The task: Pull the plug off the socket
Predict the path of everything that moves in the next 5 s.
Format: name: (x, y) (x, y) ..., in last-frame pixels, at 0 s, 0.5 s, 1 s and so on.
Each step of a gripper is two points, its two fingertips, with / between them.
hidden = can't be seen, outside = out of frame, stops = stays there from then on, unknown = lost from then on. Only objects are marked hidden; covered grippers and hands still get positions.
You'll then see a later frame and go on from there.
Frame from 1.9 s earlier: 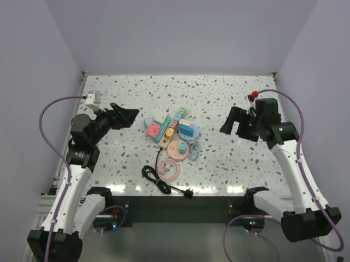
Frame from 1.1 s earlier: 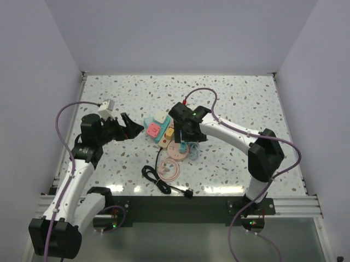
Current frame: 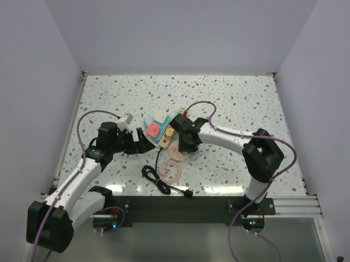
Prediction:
pink round socket with coiled cord: (179, 152) (177, 156) (177, 158) (176, 158) (176, 158) (178, 159) (184, 162) (187, 162) (187, 162) (164, 124) (106, 101)
robot's left gripper: (141, 147)/(154, 146) (160, 152)/(173, 156) (162, 152)/(174, 157) (160, 150)/(173, 155) (163, 152)/(176, 155) (161, 156)/(178, 162) (171, 158)/(187, 166) (166, 169)/(179, 178) (177, 174)/(178, 174) (158, 123)/(159, 123) (101, 107)/(102, 106)
robot's right gripper: (182, 152)/(187, 152) (181, 155)/(186, 154) (176, 156)/(180, 155) (204, 140)/(209, 140) (256, 118)/(261, 121) (256, 112)/(270, 123) (251, 106)/(266, 119) (244, 117)/(260, 128) (242, 121)/(258, 132) (241, 120)/(257, 131) (222, 122)/(239, 130)

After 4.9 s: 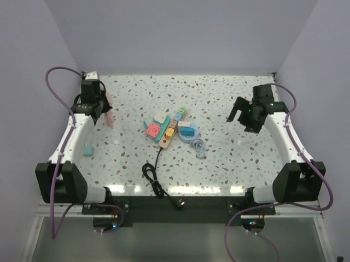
pink round socket with coiled cord: (107, 102) (103, 99) hidden hidden (96, 108) stops
light mint plug: (88, 151) (88, 151) (88, 151) (88, 151) (88, 151) (92, 151) (100, 154) hidden (97, 189) stops
robot's left gripper: (105, 106)/(106, 105) (102, 106)/(103, 106) (93, 115)/(107, 107) (80, 113)/(96, 102) (78, 152)/(95, 142) (81, 152)/(95, 144) (98, 147)/(98, 147) (106, 138)/(106, 138) (95, 139)/(103, 134) (99, 154)/(109, 147) (97, 148)/(97, 148)
robot's right gripper: (228, 121)/(244, 129) (218, 129)/(235, 135) (215, 130)/(232, 135) (189, 136)/(205, 135) (176, 134)/(192, 131) (177, 136)/(193, 133) (179, 139)/(196, 136) (182, 140)/(199, 137) (170, 145)/(186, 140) (164, 143)/(180, 138) (161, 147)/(177, 142)

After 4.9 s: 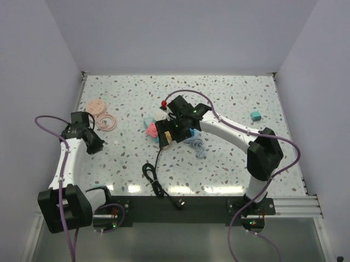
robot's left gripper: (101, 149)/(101, 149) (97, 172)/(97, 172) (89, 176)/(89, 176) (94, 185)/(94, 185) (104, 183)/(104, 183) (110, 151)/(110, 151) (97, 134)/(112, 118) (97, 128)/(113, 113) (100, 129)/(115, 116) (98, 131)/(113, 118) (98, 133)/(113, 119)
robot's right gripper: (161, 147)/(176, 142) (163, 150)/(179, 144) (166, 153)/(181, 148) (166, 154)/(181, 148) (168, 157)/(183, 151) (165, 158)/(181, 153) (132, 178)/(146, 172) (107, 178)/(107, 178) (91, 198)/(91, 198) (96, 202)/(96, 202) (109, 194)/(109, 194)

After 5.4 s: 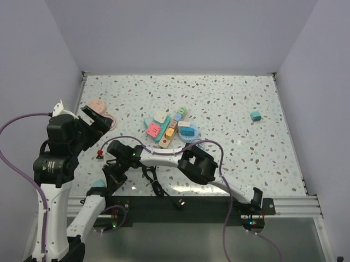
light mint plug: (99, 185) hidden (96, 175) (96, 175) (96, 175) (96, 175) (96, 175) (97, 174) (100, 170) (105, 163) (131, 148)
robot's left gripper: (96, 134)/(111, 119) (96, 135)/(111, 121) (95, 136)/(110, 122) (94, 140)/(110, 125) (86, 154)/(102, 138) (88, 171)/(101, 157) (97, 182)/(107, 168) (96, 186)/(105, 170) (93, 183)/(99, 170) (93, 178)/(98, 169) (119, 149)/(127, 143)
robot's right gripper: (108, 197)/(108, 197) (92, 197)/(92, 197) (99, 191)/(99, 191) (117, 156)/(117, 156) (110, 187)/(123, 180) (163, 146)/(181, 143) (178, 160)/(196, 155) (180, 162)/(197, 155) (180, 163)/(198, 157) (177, 163)/(195, 156) (183, 156)/(201, 152)

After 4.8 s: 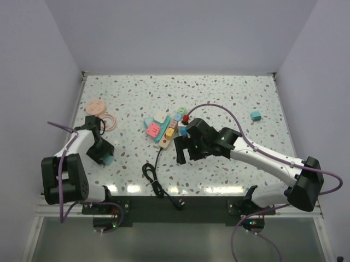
light mint plug: (108, 159) (157, 134) (194, 119) (212, 119) (218, 120) hidden (227, 118) (241, 117) hidden (246, 117) (246, 117)
beige power strip with colourful plugs: (173, 128) (173, 128) (173, 128) (173, 128) (173, 128) (173, 128) (173, 128) (173, 128) (173, 128) (174, 127) (175, 120)
teal triangular socket with plugs: (157, 126) (158, 126) (159, 126) (159, 126) (159, 126) (159, 126) (159, 126) (159, 126) (159, 126) (160, 125) (160, 116)
robot's left gripper: (104, 163)/(111, 156) (147, 129)/(155, 125) (194, 119)/(204, 118) (211, 120)/(219, 118) (204, 108)/(218, 105) (164, 89)/(169, 88) (149, 114)/(155, 113) (150, 122)/(155, 121) (161, 138)/(163, 138) (166, 152)/(166, 152) (167, 140)/(167, 140)
robot's right gripper: (177, 161)/(195, 155) (195, 148)/(215, 149) (212, 140)/(231, 146) (218, 134)/(238, 143) (220, 134)/(239, 142) (217, 127)/(217, 127) (219, 120)/(219, 120) (242, 116)/(242, 116) (198, 115)/(211, 115) (184, 129)/(195, 123) (183, 134)/(191, 127)

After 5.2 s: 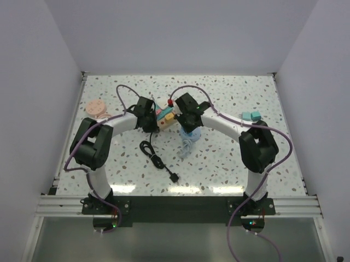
bright blue plug: (188, 131) (188, 132) (187, 133) (186, 134) (185, 133) (184, 126) (219, 113) (243, 103) (247, 101) (247, 103) hidden
robot's left gripper: (159, 131)/(159, 131) (166, 125)/(166, 125) (168, 137)/(175, 137) (172, 136)/(181, 134) (178, 137)/(180, 137) (177, 140)/(180, 139) (177, 140)/(180, 138) (175, 139)/(179, 138) (175, 139)/(179, 138) (175, 137)/(179, 136) (176, 135)/(180, 134)
robot's right gripper: (187, 131)/(188, 129) (188, 132)/(191, 132) (186, 131)/(189, 131) (185, 133)/(188, 133) (184, 133)/(186, 133) (184, 129)/(187, 129) (211, 110)/(214, 111) (247, 104)/(249, 106) (245, 97)/(249, 105) (243, 85)/(253, 98) (190, 126)/(204, 124)

